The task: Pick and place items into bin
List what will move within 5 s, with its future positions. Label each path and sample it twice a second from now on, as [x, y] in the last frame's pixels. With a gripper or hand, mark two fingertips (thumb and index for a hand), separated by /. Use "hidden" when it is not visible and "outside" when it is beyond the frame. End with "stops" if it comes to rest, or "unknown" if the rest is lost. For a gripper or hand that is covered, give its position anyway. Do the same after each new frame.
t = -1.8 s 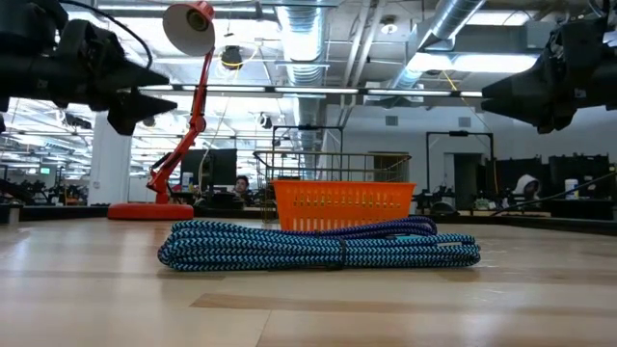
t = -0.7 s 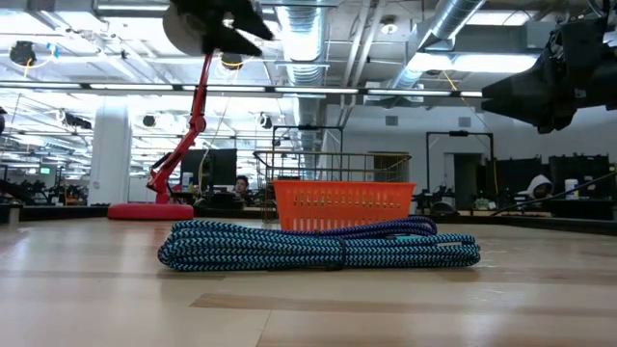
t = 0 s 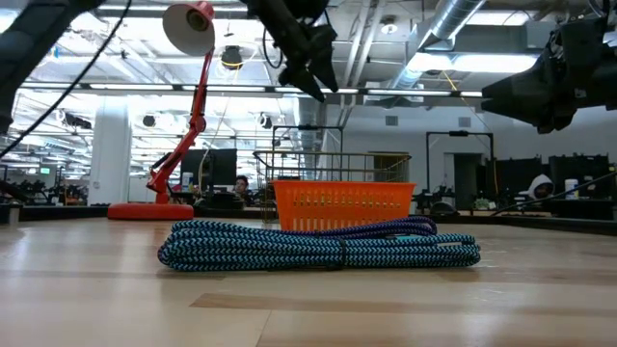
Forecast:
robot's left gripper: [323, 101]/[335, 93] [322, 145]/[331, 141] [320, 175]/[327, 174] [321, 191]/[325, 191] [324, 190]/[322, 192] [315, 191]/[308, 195] [327, 190]/[322, 192] [331, 188]/[327, 192] [323, 184]/[322, 187] [329, 181]/[329, 181] [332, 179]/[333, 179]

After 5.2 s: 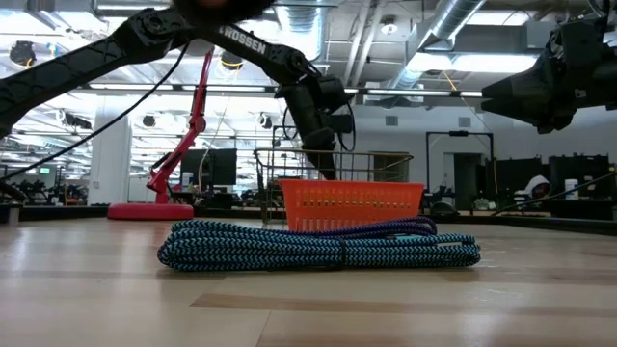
human hand: outside [172, 58]/[226, 14] [145, 39]/[212, 5] [93, 60]/[192, 46] [119, 60]/[220, 54] [261, 30]/[318, 11] [341, 45]/[400, 5] [410, 62]/[480, 13] [441, 86]/[523, 26] [442, 103]/[534, 37] [399, 199]/[522, 83]
robot's left gripper: [333, 182]/[334, 181] [326, 197]/[327, 197] [326, 200]/[325, 200] [318, 217]/[316, 218] [317, 221]/[314, 223] [327, 203]/[323, 208] [340, 201]/[336, 204] [347, 200]/[342, 203] [351, 200]/[345, 203] [352, 201]/[348, 202] [349, 214]/[347, 215]

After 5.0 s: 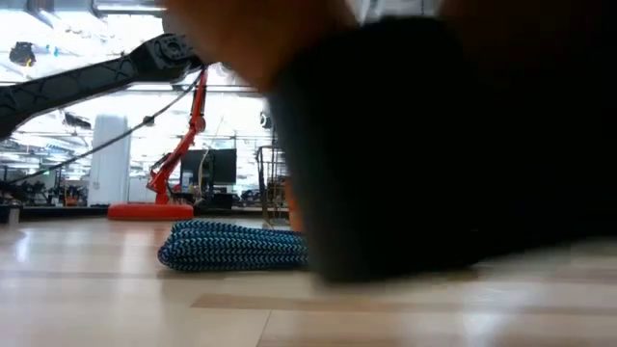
small white block: hidden hidden hidden hidden [344, 149] [351, 123] [353, 129] hidden hidden hidden hidden
human hand: [395, 207]/[521, 87] [423, 210]/[533, 92] outside outside outside outside outside outside outside outside outside
robot's left gripper: [349, 216]/[346, 217] [349, 215]/[347, 217] [345, 215]/[343, 217] [338, 197]/[336, 200] [342, 145]/[341, 146] [357, 124]/[353, 118] [360, 133]/[356, 126] [352, 135]/[351, 129] [283, 130]/[285, 132] [295, 82]/[292, 74] [346, 50]/[349, 28]

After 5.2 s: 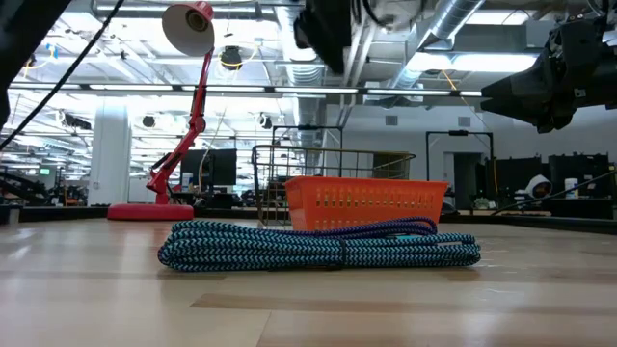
purple braided cable: [330, 237] [330, 237] [330, 237] [330, 237] [330, 237] [336, 203] [333, 118] [331, 100] hidden hidden hidden
teal braided cable: [316, 250] [316, 250] [316, 250] [316, 250] [316, 250] [329, 261] [333, 265] stops
robot's left gripper: [341, 71]/[346, 47] [309, 151]/[313, 137] [312, 161]/[328, 153] [304, 212]/[322, 221] [299, 249]/[311, 265] [340, 237]/[342, 236] [329, 125]/[330, 125] [334, 96]/[335, 95] [341, 108]/[343, 108] [339, 110]/[345, 107] [381, 79]/[388, 66]

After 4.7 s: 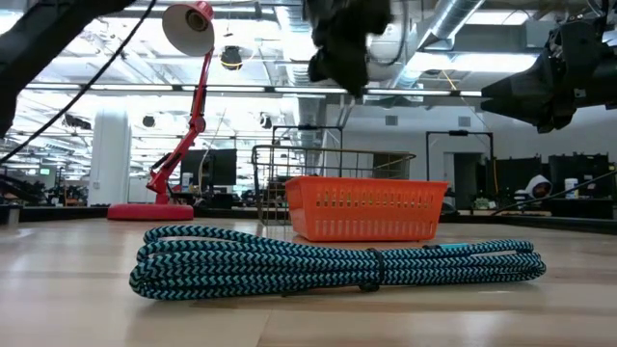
teal braided cable: [333, 265] [333, 265] [333, 265] [333, 265] [341, 269] [345, 271] [336, 216] [327, 160] [318, 105] [316, 151] [313, 198]
robot's left gripper: [357, 98]/[362, 88] [364, 96]/[372, 83] [365, 150]/[380, 129] [387, 157]/[411, 129] [388, 297]/[425, 288] [420, 289]/[424, 289] [473, 60]/[473, 59] [349, 55]/[349, 55] [326, 105]/[327, 105] [328, 108]/[331, 109] [297, 101]/[301, 104]

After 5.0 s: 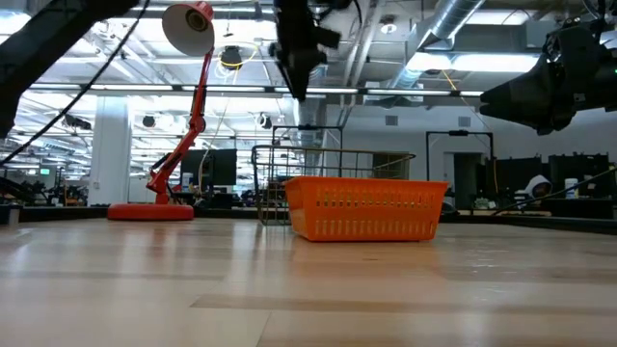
robot's left gripper: [297, 101]/[301, 104] [296, 29]/[301, 23] [250, 98]/[251, 89] [201, 145]/[201, 138] [200, 139]/[200, 131] [148, 170]/[144, 164] [150, 156]/[145, 147] [157, 99]/[150, 86] stops

